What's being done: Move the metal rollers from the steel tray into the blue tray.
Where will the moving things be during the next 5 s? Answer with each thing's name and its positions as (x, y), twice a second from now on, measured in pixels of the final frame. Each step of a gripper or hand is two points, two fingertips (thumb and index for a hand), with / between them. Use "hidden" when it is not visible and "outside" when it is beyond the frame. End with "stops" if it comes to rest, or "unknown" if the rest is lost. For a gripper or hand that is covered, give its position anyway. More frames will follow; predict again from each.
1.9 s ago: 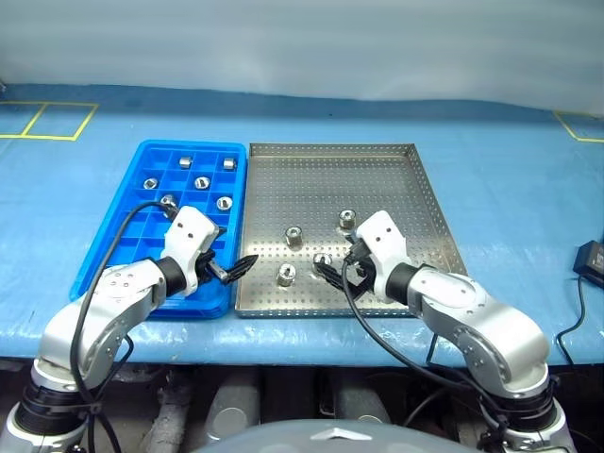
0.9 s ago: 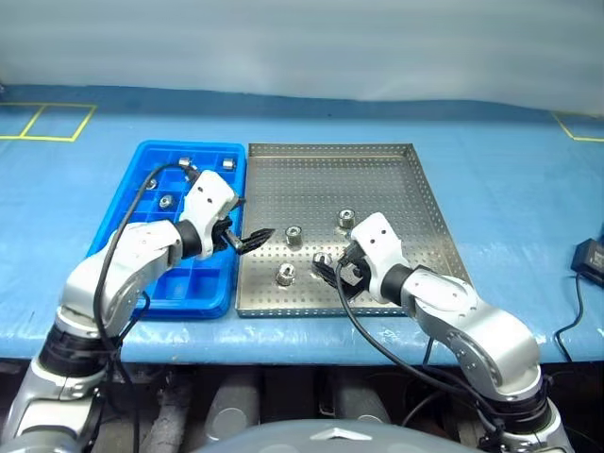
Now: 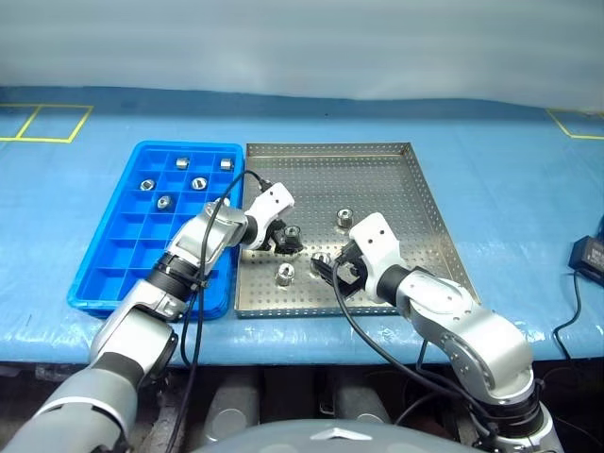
metal roller: (293, 236) (261, 196) hidden hidden hidden hidden (130, 229) (137, 225) hidden (142, 222) (133, 227)
metal roller: (285, 275) (283, 275) (289, 274) (294, 273) (293, 273) (288, 273) (283, 244) (209, 193) hidden hidden (150, 260)
metal roller: (344, 218) (342, 217) (348, 218) (355, 220) (354, 219) (348, 219) (343, 218) (351, 219) (359, 221) (354, 220) (344, 218)
metal roller: hidden hidden hidden (392, 237) (389, 236) (383, 234) (379, 232) (386, 235) (394, 238) (390, 236) (380, 232)
left gripper: (286, 225)/(303, 247) (255, 189)/(273, 198) (194, 195)/(230, 200) (133, 202)/(188, 202) (173, 213)/(219, 219) (239, 243)/(264, 256) (277, 236)/(293, 252) (185, 197)/(212, 200) (153, 222)/(192, 222) (230, 197)/(273, 209) (294, 234)/(326, 249)
right gripper: (311, 259)/(343, 233) (308, 258)/(341, 231) (290, 263)/(321, 234) (272, 268)/(302, 236) (282, 270)/(313, 239) (298, 273)/(330, 244) (306, 273)/(339, 245) (279, 272)/(309, 238) (276, 274)/(304, 239) (303, 272)/(334, 242) (319, 273)/(353, 246)

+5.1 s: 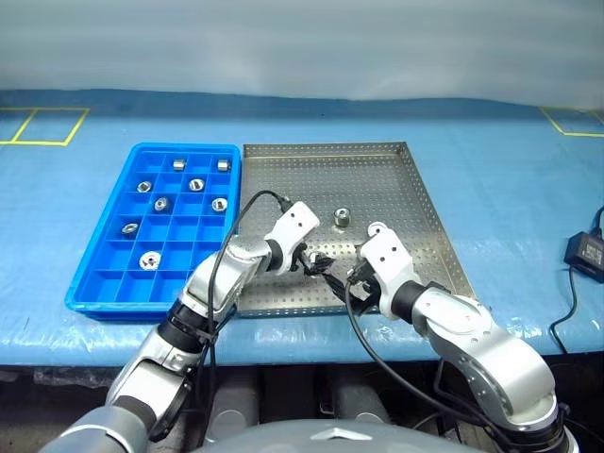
metal roller: (130, 228) (130, 228) (133, 227) (152, 218) (163, 212) (160, 214) (148, 218) stops
metal roller: (150, 260) (150, 260) (152, 259) (169, 250) (180, 244) hidden (160, 251) stops
metal roller: (318, 261) (318, 257) (247, 193) hidden hidden (132, 266) (122, 273) stops
metal roller: (342, 217) (342, 217) (345, 218) (361, 222) (371, 224) hidden (357, 220) (355, 220) (307, 216) (300, 220) (301, 219)
metal roller: (377, 231) (377, 231) (381, 232) (396, 239) (407, 243) hidden hidden (395, 238) stops
left gripper: (306, 244)/(335, 260) (311, 248)/(324, 265) (238, 191)/(256, 199) (146, 230)/(179, 230) (120, 249)/(162, 248) (160, 224)/(213, 226) (273, 246)/(309, 276) (287, 260)/(321, 294) (288, 261)/(321, 296) (287, 261)/(320, 297) (277, 259)/(311, 293)
right gripper: (322, 273)/(356, 246) (321, 270)/(354, 243) (301, 271)/(332, 239) (271, 277)/(297, 239) (272, 261)/(298, 227) (304, 214)/(340, 194) (327, 206)/(366, 194) (334, 213)/(368, 202) (330, 217)/(366, 202) (309, 195)/(342, 179) (283, 216)/(310, 199)
human hand: outside outside (547, 406)/(545, 398) outside outside outside (441, 184)/(430, 171) (360, 215)/(349, 208) (311, 222)/(298, 210) (522, 294)/(507, 281) (497, 374)/(485, 367)

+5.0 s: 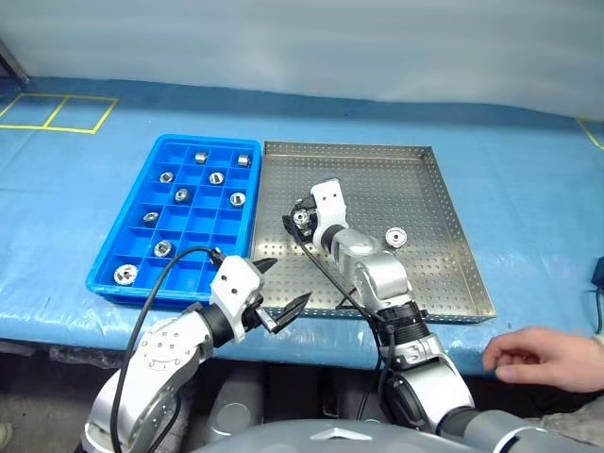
metal roller: (151, 217) (152, 217) (167, 210) (216, 193) (226, 190) (198, 197) (135, 224) stops
metal roller: (163, 248) (164, 248) (178, 241) (221, 223) (230, 221) (208, 229) (151, 255) stops
metal roller: (126, 275) (126, 274) hidden (185, 239) (194, 235) (170, 247) (111, 283) stops
metal roller: (301, 219) (304, 219) (261, 180) (253, 197) (268, 205) (243, 212) (191, 230) stops
metal roller: (395, 238) (396, 238) (412, 245) (457, 269) (466, 277) (443, 260) (382, 231) (362, 222) (342, 213) (323, 205) (325, 205)
metal roller: hidden (386, 260) (399, 267) (437, 290) (446, 296) hidden (372, 255) (371, 255) (371, 255) hidden hidden
left gripper: (277, 259)/(311, 293) (269, 254)/(304, 285) (164, 226)/(217, 233) (152, 233)/(207, 239) (166, 224)/(219, 233) (256, 235)/(296, 260) (283, 243)/(318, 274) stops
right gripper: (283, 216)/(310, 199) (295, 225)/(311, 208) (252, 190)/(269, 172) (245, 204)/(261, 187) (254, 208)/(276, 189) (327, 183)/(363, 171) (365, 215)/(401, 206) (362, 216)/(397, 206) (358, 217)/(394, 207) (343, 207)/(379, 196) (312, 196)/(341, 187)
human hand: (497, 374)/(485, 367) (505, 419)/(487, 411) (538, 415)/(525, 404) outside outside outside (471, 225)/(462, 210) (451, 215)/(437, 200) (431, 206)/(412, 191) (460, 246)/(447, 235) (540, 427)/(530, 418)

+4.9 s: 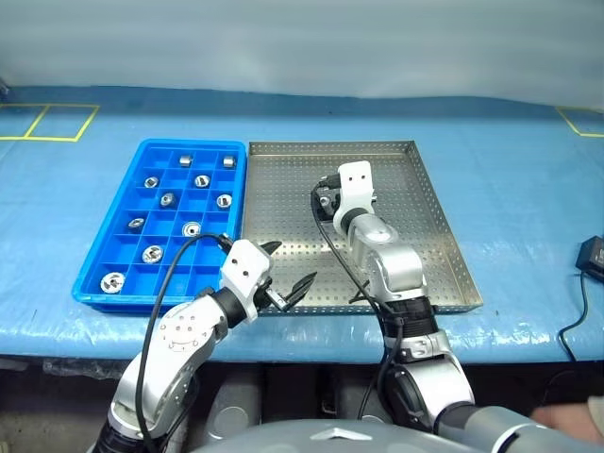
metal roller: (137, 223) (137, 223) (139, 222) (151, 216) (164, 210) (150, 216) (136, 223) (133, 225) (143, 219) (185, 202) (212, 193)
metal roller: (152, 254) (153, 254) (154, 253) (165, 247) (176, 241) (164, 248) (152, 254) (149, 256) (159, 250) (195, 233) (219, 224)
metal roller: (112, 282) (113, 282) (114, 280) (126, 272) (138, 264) (124, 273) (110, 282) (106, 284) (116, 277) (154, 252) (179, 239)
metal roller: (192, 229) (192, 229) (193, 228) (205, 225) (216, 221) (203, 225) (191, 230) (189, 230) (197, 227) hidden hidden
metal roller: (326, 205) (323, 207) (304, 179) (271, 210) (238, 241) (224, 247) (213, 252) (210, 253) (218, 250) hidden hidden
metal roller: hidden hidden hidden hidden (394, 265) (383, 260) (371, 256) (367, 256) (313, 219) (239, 234) (227, 248)
left gripper: (282, 242)/(317, 272) (279, 243)/(314, 272) (258, 231)/(297, 253) (241, 242)/(282, 262) (225, 252)/(266, 272) (258, 244)/(296, 272) (280, 244)/(316, 277) (282, 249)/(317, 281) (240, 237)/(281, 259) (190, 258)/(238, 273) (187, 259)/(235, 275)
right gripper: (312, 193)/(343, 184) (312, 209)/(332, 200) (293, 184)/(313, 171) (260, 215)/(279, 200) (226, 246)/(245, 229) (286, 214)/(318, 197) (332, 227)/(367, 215) (352, 255)/(377, 245) (299, 221)/(323, 208) (223, 241)/(247, 225) (212, 254)/(239, 233)
human hand: (540, 427)/(530, 418) outside outside outside outside outside outside outside outside outside (482, 370)/(471, 356)

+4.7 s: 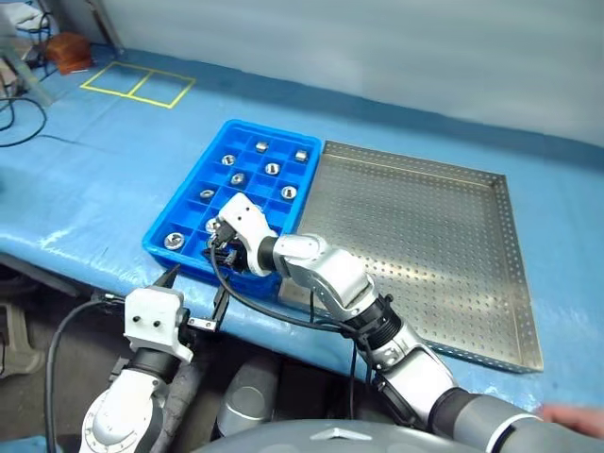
metal roller: (207, 194) (215, 192) (224, 191) (222, 190) (217, 192) (211, 193) (208, 194) (208, 194) (207, 194) (203, 195) (181, 204)
metal roller: (214, 226) (222, 224) (230, 222) (230, 222) hidden hidden hidden hidden hidden (417, 285) hidden
metal roller: (174, 241) (182, 237) (190, 234) (189, 235) (183, 237) (178, 240) (175, 241) (175, 241) (174, 241) (171, 243) (151, 255)
metal roller: hidden hidden (268, 201) (247, 196) hidden hidden hidden hidden hidden hidden hidden
metal roller: (222, 247) (231, 248) (240, 249) (240, 250) (236, 251) (231, 252) (227, 253) (227, 253) (227, 253) (224, 254) (206, 262)
left gripper: (179, 264)/(228, 279) (192, 256)/(239, 271) (204, 247)/(250, 264) (211, 242)/(257, 261) (214, 241)/(260, 262) (218, 241)/(262, 263) (221, 243)/(265, 267) (224, 244)/(266, 268) (226, 243)/(269, 268) (230, 242)/(274, 268) (236, 242)/(278, 269)
right gripper: (203, 253)/(229, 234) (217, 255)/(246, 232) (232, 257)/(262, 230) (237, 257)/(268, 229) (236, 256)/(267, 228) (234, 255)/(265, 227) (233, 255)/(264, 228) (234, 256)/(264, 229) (234, 256)/(264, 229) (238, 249)/(268, 223) (267, 238)/(298, 217)
human hand: (553, 427)/(540, 411) (435, 333)/(425, 319) (316, 239)/(311, 227) (247, 199)/(247, 186) outside outside (548, 345)/(538, 320) (370, 274)/(360, 258) outside (425, 316)/(435, 273) outside

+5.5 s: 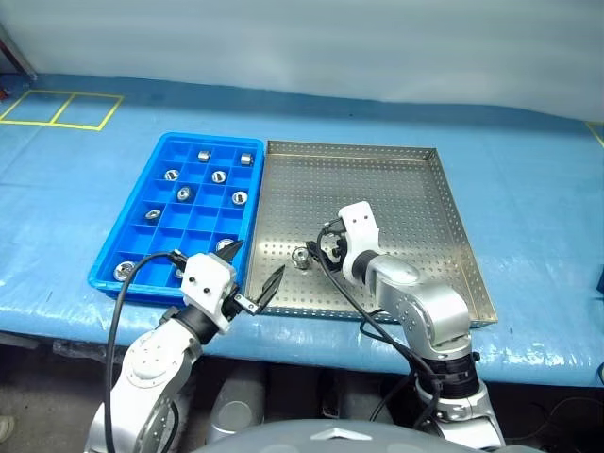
metal roller: (153, 214) (150, 216) (150, 216) (160, 211) (179, 204) (225, 190) (226, 190) (176, 209) (124, 230) (111, 238) (108, 241)
metal roller: hidden (377, 265) (377, 265) (384, 268) (399, 276) (434, 297) (434, 297) (395, 278) (355, 259) (346, 255) (343, 254)
metal roller: (125, 271) (122, 274) (122, 274) (131, 267) (149, 256) (191, 233) (191, 233) (146, 261) (99, 291) (88, 302) (85, 305)
metal roller: (301, 258) (299, 257) (305, 251) (277, 219) (248, 188) (243, 191) (265, 207) (223, 219) (178, 233) (170, 237) (167, 239)
metal roller: (226, 247) (224, 248) (224, 248) (231, 246) (246, 242) (282, 236) (282, 236) (244, 245) (203, 256) (193, 260) (191, 262)
metal roller: (182, 272) (180, 273) (180, 273) (189, 268) (205, 262) (242, 248) (242, 248) (203, 266) (163, 285) (153, 292) (150, 294)
left gripper: (243, 241)/(285, 265) (248, 243)/(288, 269) (248, 244)/(287, 270) (221, 248)/(264, 267) (193, 251)/(240, 262) (189, 246)/(237, 258) (200, 240)/(248, 254) (245, 226)/(286, 247) (294, 215)/(327, 242) (321, 229)/(350, 247) (335, 237)/(360, 253)
right gripper: (307, 243)/(339, 224) (288, 267)/(312, 244) (299, 260)/(314, 243) (272, 229)/(287, 212) (243, 199)/(259, 181) (238, 203)/(255, 183) (251, 213)/(273, 193) (299, 210)/(333, 196) (351, 214)/(393, 206) (356, 228)/(400, 224) (356, 225)/(400, 221)

